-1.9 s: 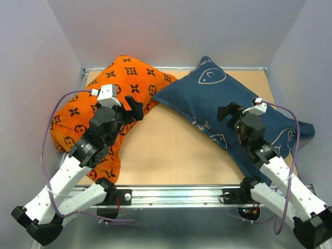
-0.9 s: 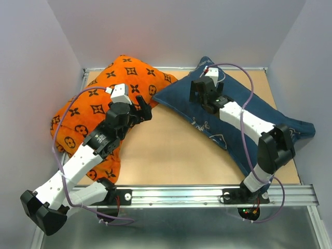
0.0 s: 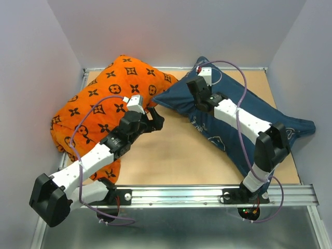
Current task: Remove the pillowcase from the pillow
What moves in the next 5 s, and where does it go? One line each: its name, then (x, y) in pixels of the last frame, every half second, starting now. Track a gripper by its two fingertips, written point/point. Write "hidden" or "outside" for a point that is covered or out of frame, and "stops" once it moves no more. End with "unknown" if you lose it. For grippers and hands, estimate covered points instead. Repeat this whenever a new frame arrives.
blue pillowcase: (232, 113) (215, 114) (212, 116) (197, 105) (187, 96) (184, 94) (184, 92) (184, 90) (183, 88) (182, 88) (180, 87)
robot's left gripper: (149, 120)/(163, 118) (168, 118)/(182, 120) (184, 124)/(184, 124) (174, 101)/(174, 101) (157, 83)/(157, 83) (154, 78)/(154, 78) (155, 77)/(155, 77) (154, 72)/(154, 72) (157, 69)/(157, 69) (156, 72)/(156, 72) (156, 72)/(156, 72)
robot's right gripper: (203, 96)/(203, 96) (191, 94)/(191, 94) (192, 95)/(192, 95) (171, 79)/(171, 79) (161, 66)/(178, 62) (222, 69)/(240, 76) (225, 91)/(238, 98) (225, 90)/(225, 90) (236, 69)/(239, 70) (214, 94)/(226, 99) (217, 94)/(217, 94)

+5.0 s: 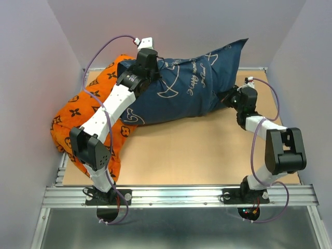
blue pillowcase: (180, 87) (189, 95) (186, 104) (186, 105) (186, 105) (186, 105) (186, 106) (185, 105) (184, 105) stops
robot's left gripper: (156, 72)/(156, 72) (156, 77)/(156, 77) (191, 90)/(200, 93) (203, 111)/(212, 113) (208, 109)/(216, 111) (204, 113)/(204, 113) (191, 114)/(191, 114) (198, 112)/(198, 112) (197, 111)/(197, 111) (192, 104)/(192, 104) (188, 102)/(188, 102)
robot's right gripper: (217, 94)/(217, 94) (226, 91)/(226, 91) (219, 108)/(219, 108) (221, 108)/(221, 108) (222, 108)/(222, 108) (224, 109)/(224, 109) (221, 109)/(226, 111) (212, 110)/(219, 111) (218, 114)/(224, 116) (220, 118)/(232, 122) (230, 118)/(231, 118)

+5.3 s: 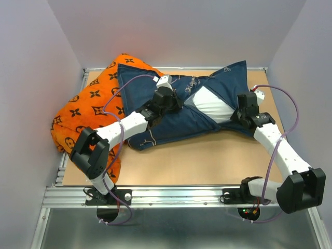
blue pillowcase: (182, 106) (181, 107) (183, 107) (183, 107) (183, 107) (184, 107) (184, 107) (182, 107) (179, 104) (176, 103) (171, 104)
white pillow: (187, 106) (186, 106) (187, 107) (187, 107) (187, 107) (187, 107) (187, 107) (186, 107) (184, 105) (181, 104) (176, 105)
robot's left gripper: (182, 103)/(182, 103) (176, 106)/(176, 106) (182, 89)/(187, 90) (213, 93)/(221, 99) (222, 103)/(229, 113) (224, 105)/(230, 115) (221, 107)/(227, 116) (221, 108)/(221, 108) (202, 102)/(202, 102) (190, 100)/(190, 100) (183, 107)/(183, 107)
robot's right gripper: (237, 117)/(237, 117) (229, 121)/(229, 121) (228, 117)/(228, 117) (229, 116)/(229, 116) (229, 116)/(229, 116) (229, 116)/(229, 116) (230, 117)/(230, 117) (233, 116)/(233, 116) (234, 107)/(234, 107) (231, 106)/(231, 106) (218, 117)/(226, 122)

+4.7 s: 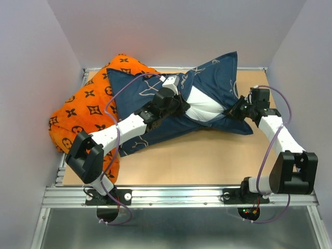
blue pillowcase: (175, 104) (168, 104) (168, 104) (167, 103) (170, 103) (171, 103) (171, 103) (172, 104) (171, 103) stops
white pillow: (179, 104) (173, 105) (173, 104) (174, 104) (177, 103) (177, 104) (177, 104) (177, 104) (177, 104) (176, 103) (176, 100)
robot's left gripper: (188, 105)/(188, 105) (183, 105)/(183, 105) (184, 105)/(184, 105) (184, 102)/(185, 103) (197, 86)/(207, 90) (204, 101)/(216, 107) (206, 100)/(219, 105) (214, 102)/(216, 102) (210, 101)/(210, 101) (206, 100)/(206, 100) (194, 93)/(194, 93)
robot's right gripper: (225, 113)/(225, 113) (218, 115)/(230, 123) (219, 114)/(226, 118) (217, 111)/(217, 111) (221, 105)/(221, 105) (220, 105)/(220, 105) (220, 105)/(220, 105) (221, 106)/(221, 106) (223, 106)/(224, 106) (227, 107)/(227, 107) (230, 103)/(230, 103)

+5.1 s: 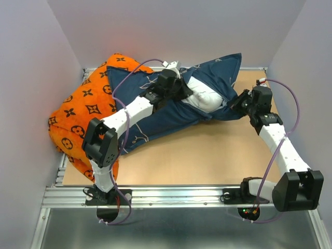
blue pillowcase: (170, 101) (167, 103) (170, 105) (171, 107) (171, 108) (171, 111) (171, 114) (168, 113) (166, 111) (167, 108) (170, 110)
white pillow: (176, 100) (172, 103) (173, 107) (172, 109) (173, 110) (173, 112) (174, 114) (178, 111) (182, 109) (185, 104) (185, 107)
robot's left gripper: (190, 92)/(190, 92) (183, 102)/(183, 102) (183, 113)/(183, 113) (185, 115)/(185, 115) (187, 117)/(187, 117) (185, 124)/(185, 124) (180, 130)/(180, 130) (171, 135)/(171, 135) (172, 130)/(172, 130) (188, 108)/(189, 108) (204, 107)/(204, 107)
robot's right gripper: (231, 103)/(231, 103) (222, 109)/(222, 109) (223, 112)/(231, 118) (221, 101)/(232, 105) (207, 101)/(214, 102) (219, 96)/(219, 96) (224, 106)/(224, 106) (220, 112)/(220, 112) (219, 107)/(220, 109) (242, 80)/(250, 90) (234, 81)/(244, 92)

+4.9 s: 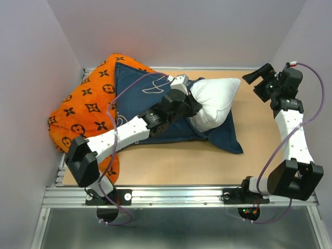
blue pillowcase: (169, 109) (172, 111) (172, 111) (172, 111) (172, 111) (171, 109) (173, 105) (190, 104) (198, 104) stops
white pillow: (185, 105) (184, 112) (184, 112) (184, 112) (184, 112) (184, 107) (191, 94) (208, 83) (216, 79) stops
robot's left gripper: (200, 105)/(200, 105) (211, 121)/(211, 121) (212, 124)/(212, 124) (210, 124)/(211, 124) (210, 123)/(211, 123) (213, 123)/(213, 123) (213, 87)/(219, 89) (201, 99)/(211, 102) (220, 121)/(229, 125) (227, 110)/(238, 115) (230, 112)/(238, 115)
robot's right gripper: (243, 76)/(252, 88) (219, 109)/(230, 118) (221, 112)/(232, 120) (219, 114)/(231, 122) (221, 115)/(233, 123) (217, 112)/(220, 116) (237, 62)/(239, 64) (244, 42)/(246, 45) (244, 43)/(246, 45) stops

